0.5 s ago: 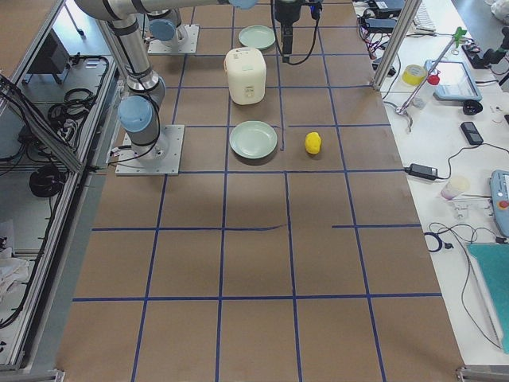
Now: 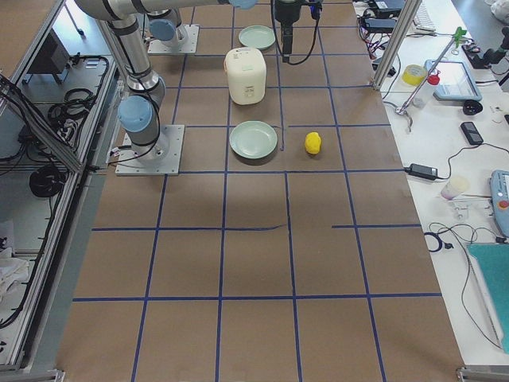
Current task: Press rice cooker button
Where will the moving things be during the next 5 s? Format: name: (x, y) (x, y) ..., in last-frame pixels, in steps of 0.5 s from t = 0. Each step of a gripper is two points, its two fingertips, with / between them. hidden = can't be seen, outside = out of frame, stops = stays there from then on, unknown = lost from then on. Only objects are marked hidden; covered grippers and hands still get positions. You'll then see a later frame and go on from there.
black robot gripper: (286, 63)/(286, 61) (286, 63)/(286, 61) (286, 63)/(286, 61) (286, 63)/(286, 61) (277, 60)/(277, 58) (268, 57)/(268, 55) (261, 58)/(261, 57) (257, 63)/(257, 61) (252, 67)/(252, 66) (251, 70)/(251, 68) (256, 69)/(256, 67)

